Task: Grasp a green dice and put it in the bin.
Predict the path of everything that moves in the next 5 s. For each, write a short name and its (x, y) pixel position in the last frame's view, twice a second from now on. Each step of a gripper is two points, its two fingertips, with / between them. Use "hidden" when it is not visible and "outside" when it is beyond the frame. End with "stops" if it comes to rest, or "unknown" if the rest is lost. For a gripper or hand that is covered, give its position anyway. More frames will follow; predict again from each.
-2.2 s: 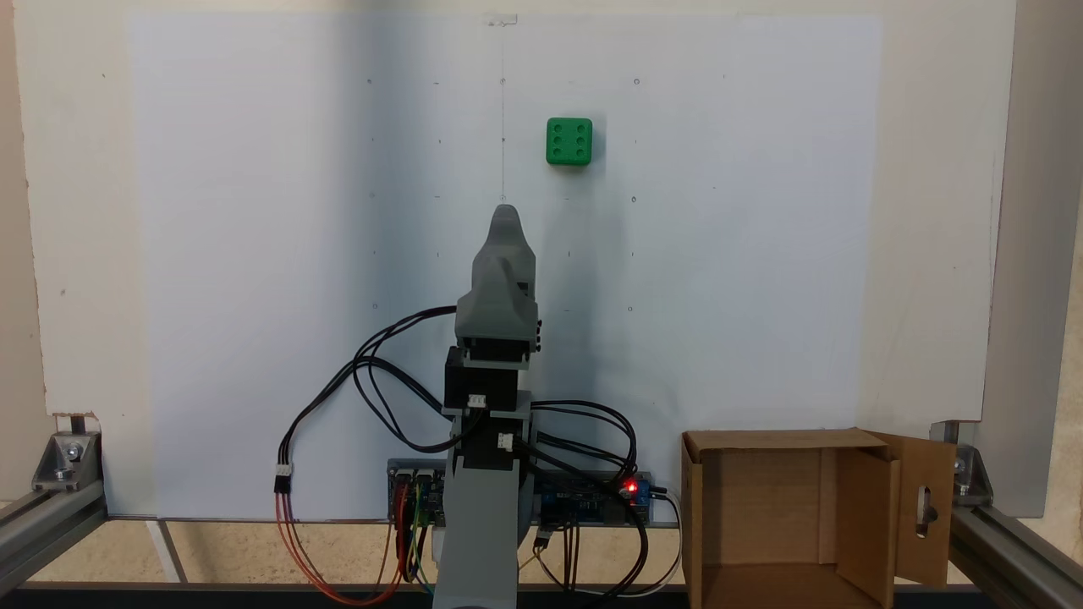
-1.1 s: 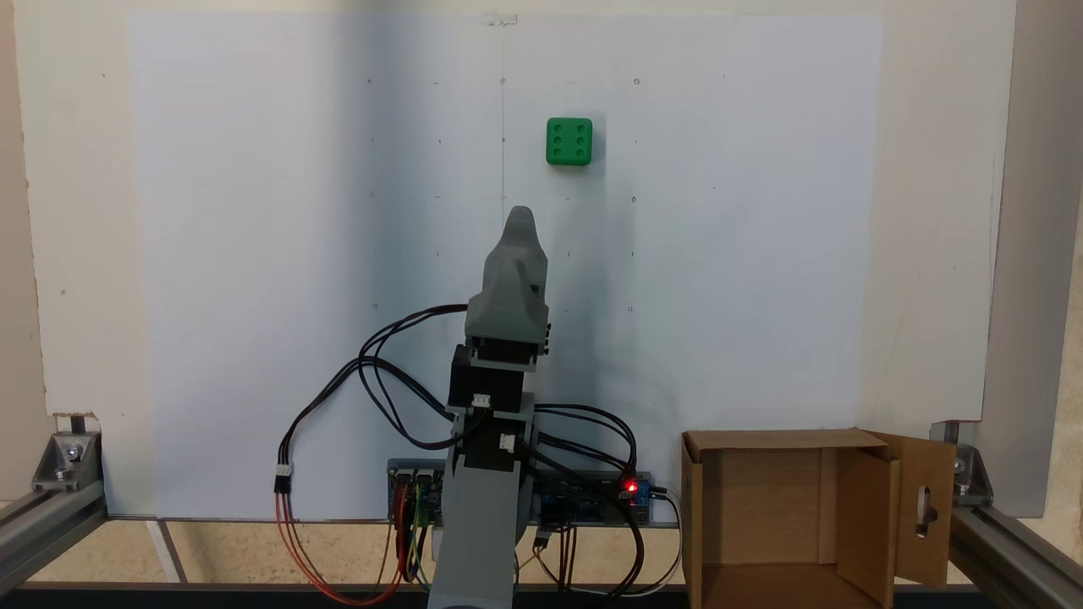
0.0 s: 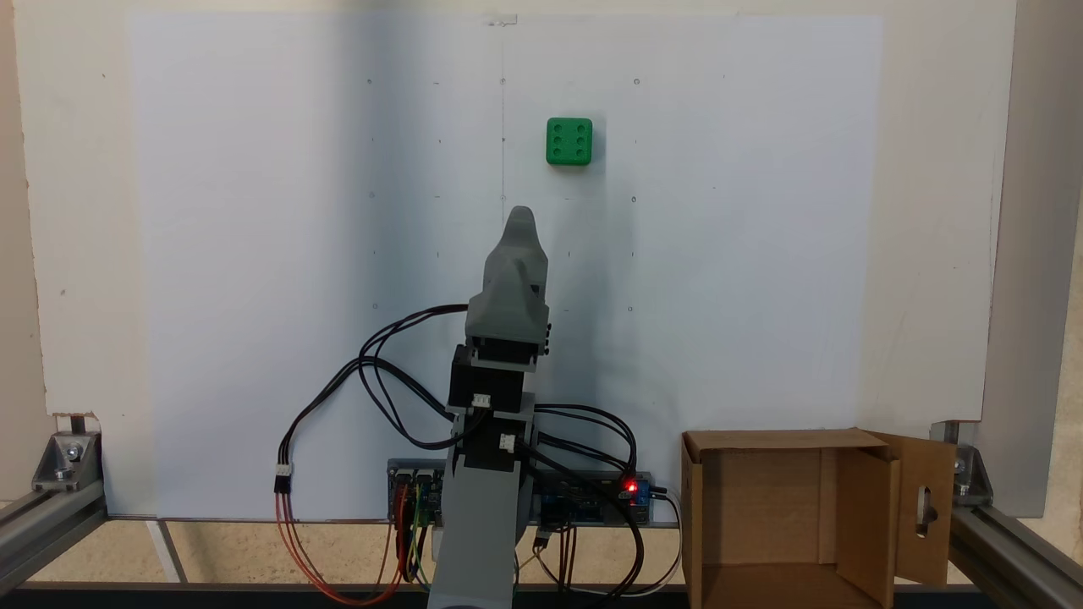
gripper: (494, 319)/(507, 266) (494, 319)/(507, 266) (489, 217)/(500, 201) (492, 141)/(500, 175) (513, 125)/(512, 195) (556, 61)/(547, 138) (551, 46)/(550, 123) (552, 42)/(552, 116) (565, 40)/(563, 112) (579, 44)/(573, 116) (578, 43)/(572, 115)

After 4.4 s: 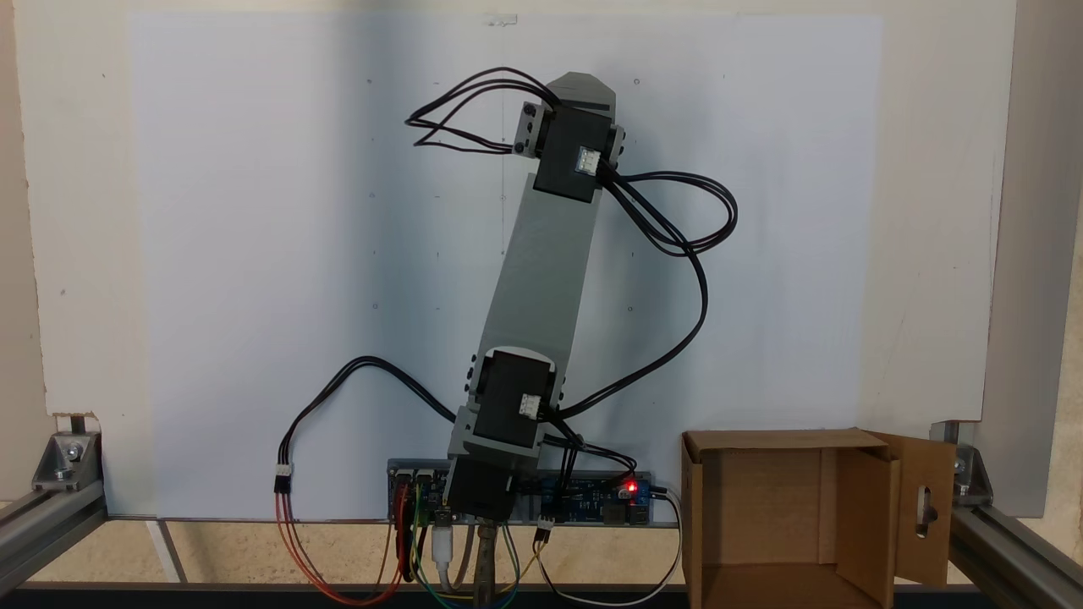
green dice: hidden hidden hidden hidden hidden hidden hidden (751, 461) (783, 501) (804, 496) (804, 496)
gripper: (579, 44)/(573, 116) (577, 44)/(572, 116) (574, 52)/(569, 121) (569, 68)/(566, 123) (570, 76)/(568, 111) (574, 90)/(571, 125) (723, 215)/(700, 243) (840, 500)/(804, 507) (854, 497)/(808, 505) (913, 439)/(847, 455) (670, 112)/(635, 167)

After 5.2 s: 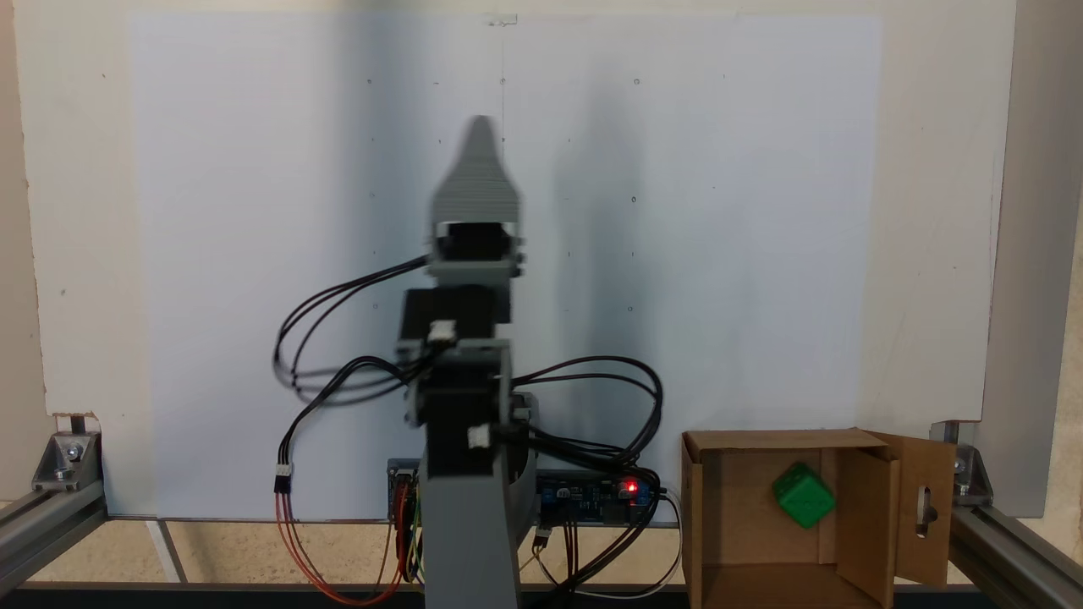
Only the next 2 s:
gripper: (472, 82)/(478, 136) (482, 157)/(486, 189) (500, 198)/(502, 199) (495, 284)/(499, 247) (492, 306)/(496, 258)

